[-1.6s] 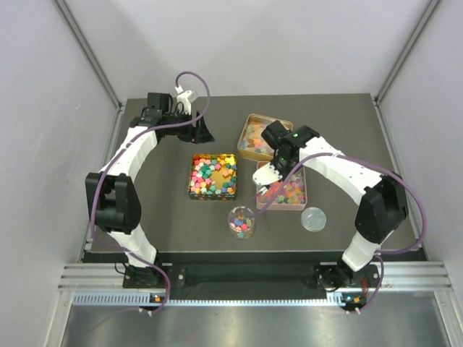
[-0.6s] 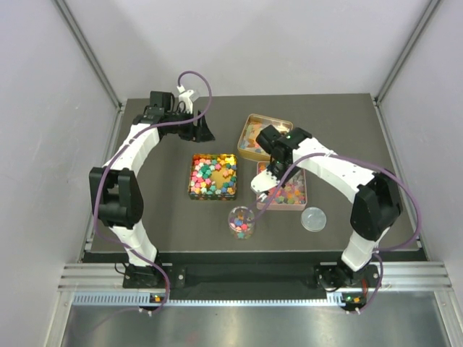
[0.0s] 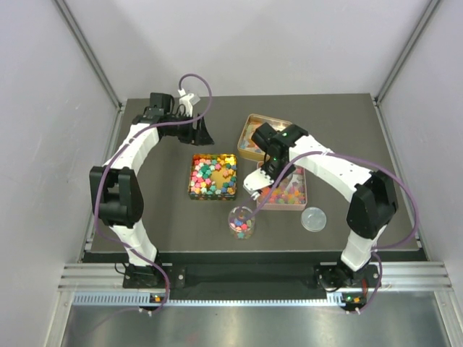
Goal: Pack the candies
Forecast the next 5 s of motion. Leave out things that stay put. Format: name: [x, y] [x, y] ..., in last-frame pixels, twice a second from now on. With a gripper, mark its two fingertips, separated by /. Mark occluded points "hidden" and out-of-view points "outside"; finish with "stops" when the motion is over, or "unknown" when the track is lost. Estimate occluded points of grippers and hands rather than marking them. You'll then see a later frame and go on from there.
pink candy tin: [281, 186] [281, 186] [281, 186] [281, 185] [280, 184] [274, 185] [271, 187] [268, 188] stops
metal scoop: [268, 181] [281, 179] [290, 179] [288, 180] [282, 175] [269, 179] [265, 185] [260, 184] [261, 181] [263, 190] [264, 203]
robot's left gripper: [203, 140]/[214, 142] [202, 142]/[213, 144] [200, 143]/[212, 146] [200, 141]/[211, 143] [199, 143]/[211, 145] [185, 152]/[197, 154] [185, 152]/[197, 155] [183, 150]/[196, 153] [179, 144]/[193, 147] [177, 139]/[191, 143] [174, 138]/[189, 142]
robot's right gripper: [284, 174]/[282, 173] [301, 163]/[300, 162] [306, 166]/[305, 165] [306, 151]/[304, 150] [301, 163]/[299, 162] [289, 168]/[288, 167] [288, 183]/[288, 181] [283, 177]/[282, 175] [284, 184]/[283, 183] [298, 170]/[297, 169] [293, 185]/[291, 184]

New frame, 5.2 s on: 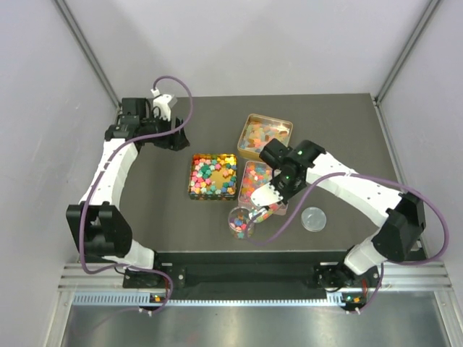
metal scoop: [265, 210] [259, 210] [254, 208] [252, 194] [261, 182] [266, 174] [269, 173] [269, 175] [268, 181] [267, 186] [266, 188]
robot's left gripper: [174, 139]/[189, 144] [172, 151]/[188, 156] [172, 152]/[188, 157] [172, 149]/[189, 154] [176, 147]/[192, 151] [178, 151]/[193, 154] [181, 155]/[195, 159] [182, 156]/[196, 160] [181, 158]/[195, 163] [179, 160]/[194, 166] [179, 161]/[194, 166]
robot's right gripper: [293, 188]/[292, 186] [288, 187]/[287, 186] [284, 179]/[283, 177] [284, 168]/[282, 166] [303, 160]/[302, 158] [302, 155]/[302, 153] [308, 153]/[307, 151] [315, 148]/[315, 146] [306, 156]/[305, 155] [297, 155]/[296, 154] [292, 163]/[291, 161]

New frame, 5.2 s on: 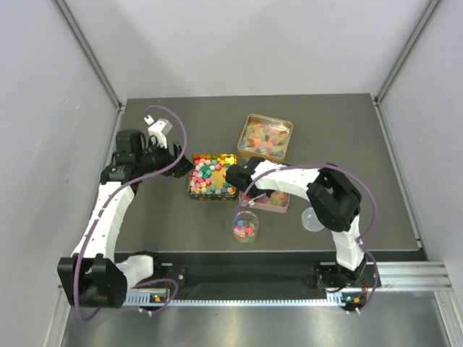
pink candy tin: [265, 186] [265, 186] [265, 186] [266, 187] [267, 187] [271, 188] stops
metal scoop: [265, 189] [261, 189] [262, 193] [257, 191] [257, 191] [261, 190] [258, 172] [258, 205] [253, 215] [248, 211] [233, 183]
robot's left gripper: [180, 161]/[194, 165] [180, 161]/[195, 165] [179, 156]/[194, 159] [178, 153]/[193, 156] [170, 146]/[186, 149] [165, 140]/[181, 144] [163, 134]/[180, 138] [161, 138]/[178, 143] [161, 143]/[179, 147] [161, 147]/[179, 152] [167, 141]/[183, 147]
robot's right gripper: [293, 167]/[292, 166] [283, 167]/[282, 165] [289, 178]/[289, 176] [289, 182]/[289, 180] [289, 181]/[288, 180] [295, 189]/[294, 188] [295, 163]/[294, 161] [296, 182]/[295, 180] [291, 186]/[290, 185] [287, 181]/[286, 180] [269, 158]/[268, 156]

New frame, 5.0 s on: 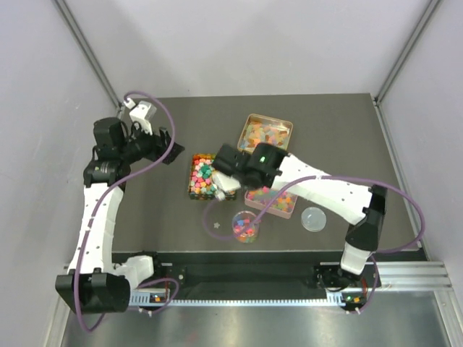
metal scoop: [233, 185] [231, 154] [229, 147] [231, 145] [234, 150] [237, 154] [231, 154] [227, 157] stops
robot's left gripper: [167, 141]/[183, 147] [191, 135]/[199, 139] [204, 145]/[211, 147] [208, 141]/[215, 140] [213, 136]/[220, 135] [151, 126]/[166, 124] [164, 168]/[177, 164] [167, 174]/[179, 169] [177, 187]/[186, 180] [183, 182]/[192, 176] [187, 175]/[194, 170]
robot's right gripper: [269, 158]/[268, 156] [266, 146]/[265, 144] [260, 142]/[259, 140] [247, 136]/[247, 134] [234, 134]/[234, 132] [247, 150]/[247, 148] [234, 148]/[234, 146] [233, 153]/[232, 151] [227, 150]/[226, 149] [225, 151]/[224, 149] [223, 155]/[222, 154]

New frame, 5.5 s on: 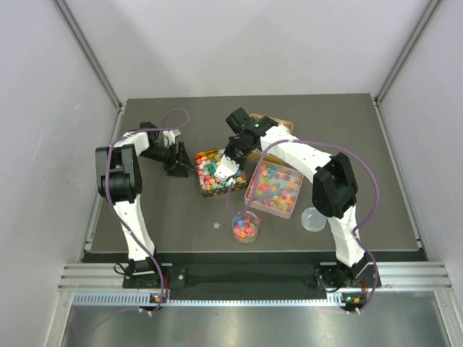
metal scoop: [226, 159] [225, 159] [225, 158] [230, 159] [231, 159] [229, 161] [231, 169] [233, 174] [229, 175] [223, 177] [218, 181]
robot's left gripper: [189, 175]/[197, 170] [189, 175]/[197, 170] [189, 175]/[197, 170] [191, 174]/[198, 169] [192, 173]/[199, 168] [192, 173]/[200, 168] [193, 173]/[201, 169] [195, 171]/[202, 166] [199, 172]/[206, 168] [196, 168]/[202, 164] [197, 167]/[203, 163]
robot's right gripper: [227, 159]/[226, 158] [226, 159]/[225, 158] [226, 156]/[224, 155] [235, 152]/[234, 151] [239, 153]/[237, 152] [239, 153]/[237, 152] [246, 152]/[244, 151] [246, 153]/[245, 152] [244, 155]/[243, 154] [241, 162]/[239, 161] [234, 160]/[232, 158]

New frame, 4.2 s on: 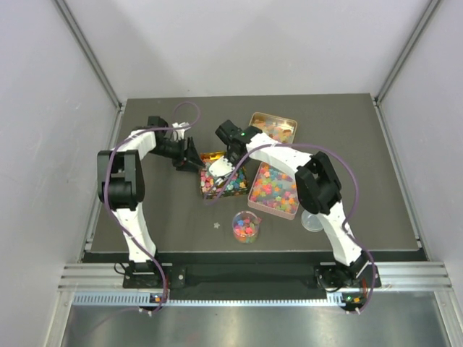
dark candy tin with gold interior: [224, 174] [220, 177] [217, 181] [216, 186] [218, 188] [219, 189] stops
metal scoop: [225, 175] [221, 179] [213, 183] [207, 185] [209, 187] [211, 189] [213, 188] [221, 173] [232, 164] [251, 190] [259, 210]
robot's left gripper: [198, 170]/[205, 166] [196, 168]/[202, 163] [197, 166]/[203, 162] [199, 165]/[205, 162] [197, 160]/[204, 156] [179, 148]/[187, 143] [177, 148]/[186, 144] [170, 149]/[180, 146] stops
robot's right gripper: [244, 157]/[242, 156] [240, 162]/[238, 161] [231, 160]/[229, 159] [230, 164]/[228, 163] [237, 180]/[236, 178] [238, 183]/[238, 182] [238, 176]/[237, 174] [245, 175]/[244, 174] [257, 160]/[257, 158] [284, 184]/[283, 182] [290, 197]/[289, 196]

